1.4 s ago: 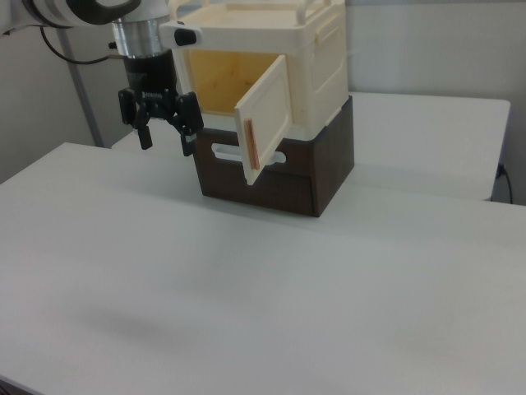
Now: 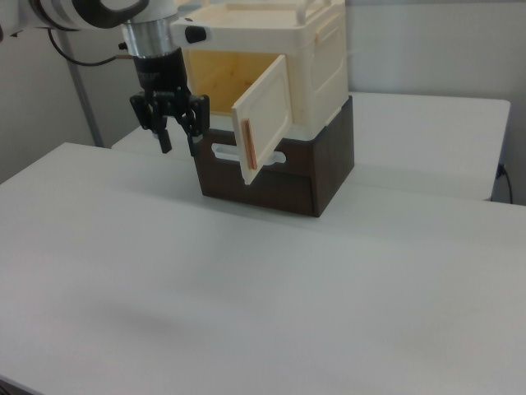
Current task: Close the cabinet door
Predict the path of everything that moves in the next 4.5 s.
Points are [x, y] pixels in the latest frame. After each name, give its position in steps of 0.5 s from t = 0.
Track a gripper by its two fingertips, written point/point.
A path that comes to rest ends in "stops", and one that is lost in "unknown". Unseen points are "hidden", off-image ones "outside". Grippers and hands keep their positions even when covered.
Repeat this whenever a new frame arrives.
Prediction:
cream cabinet door with orange handle: [263, 116] [262, 116] [261, 116] [256, 112] [245, 102] [235, 93] [238, 87] stops
gripper: [197, 154]/[168, 151] [240, 133]/[229, 134] [289, 140]/[281, 143] [267, 132]/[264, 134] [217, 123]/[215, 124] [210, 107]/[207, 108] [210, 94]/[208, 94] [215, 82]/[213, 82] [209, 108]/[206, 108] [174, 137]/[160, 133]

